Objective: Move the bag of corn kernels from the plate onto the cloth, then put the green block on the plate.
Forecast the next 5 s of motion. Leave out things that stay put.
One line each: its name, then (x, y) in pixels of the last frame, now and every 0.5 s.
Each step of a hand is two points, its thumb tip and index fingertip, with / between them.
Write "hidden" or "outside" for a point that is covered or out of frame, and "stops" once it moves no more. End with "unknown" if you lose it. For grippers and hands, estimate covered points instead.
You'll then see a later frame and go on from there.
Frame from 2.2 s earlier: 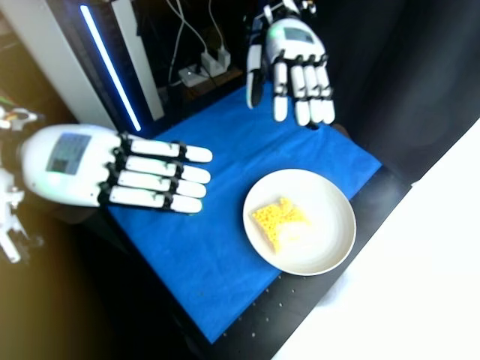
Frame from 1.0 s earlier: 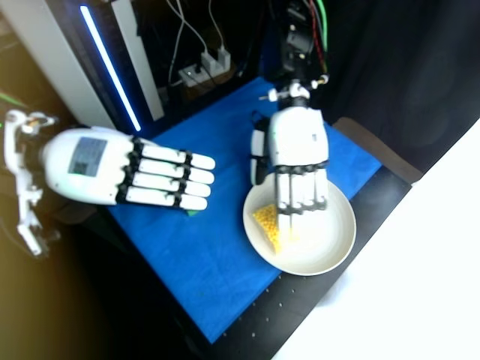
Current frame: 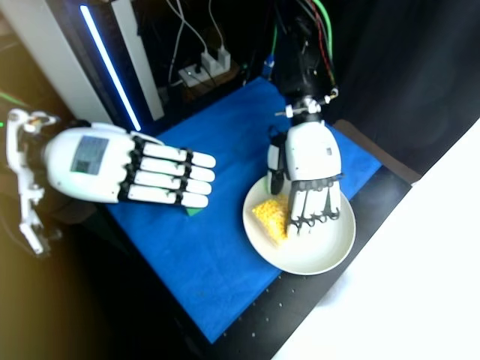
bag of yellow corn kernels: (279, 219) (281, 210) (278, 205) (275, 207) (275, 208) (275, 208) (275, 202) (279, 176) (257, 123) (244, 133) (233, 141)
white round plate: (299, 221) (298, 220) (298, 220) (298, 220) (298, 220) (298, 220) (294, 214) stops
left robot hand: (175, 157)/(215, 161) (173, 159)/(214, 162) (171, 161)/(212, 165) (169, 161)/(210, 167) (170, 161)/(210, 168) (171, 161)/(209, 168) (171, 161)/(209, 167) (169, 164)/(208, 170) (170, 164)/(208, 172) (170, 170)/(208, 177) (170, 177)/(209, 185)
right robot hand: (275, 193)/(292, 236) (283, 191)/(296, 222) (288, 163)/(296, 184) (280, 153)/(301, 181) (271, 168)/(305, 206) (265, 186)/(302, 232) (281, 189)/(291, 220) (283, 168)/(295, 192) (262, 114)/(273, 137) (255, 106)/(288, 126) (252, 99)/(303, 114)

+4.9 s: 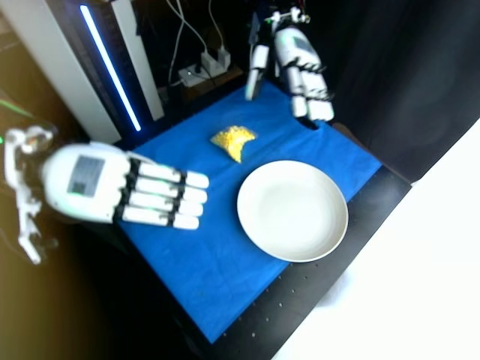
green block: (190, 200) (190, 200) (190, 200) (191, 197) (204, 185) (235, 182) hidden hidden (278, 194) stops
left robot hand: (169, 174)/(208, 182) (174, 189)/(214, 200) (180, 184)/(220, 193) (179, 188)/(216, 190) (190, 179)/(218, 176) (232, 176)/(261, 171) (267, 191)/(299, 191) (264, 180)/(308, 186) (251, 142)/(304, 129) (170, 129)/(227, 119) (75, 120)/(148, 111)
right robot hand: (249, 100)/(299, 116) (262, 94)/(317, 103) (257, 94)/(313, 104) (258, 95)/(313, 105) (259, 95)/(313, 105) (260, 96)/(313, 106) (259, 97)/(311, 110) (259, 98)/(310, 109) (258, 98)/(309, 108) (264, 83)/(318, 82) (271, 63)/(329, 43)

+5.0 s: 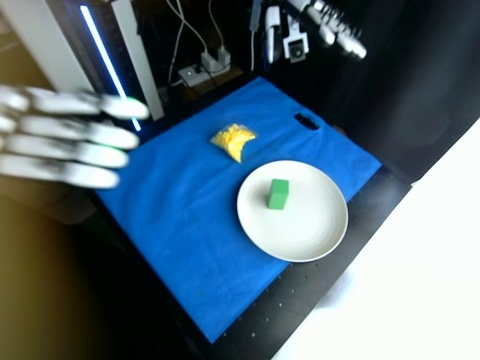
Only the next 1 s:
right robot hand: (271, 63)/(329, 43) (281, 31)/(347, 2) outside

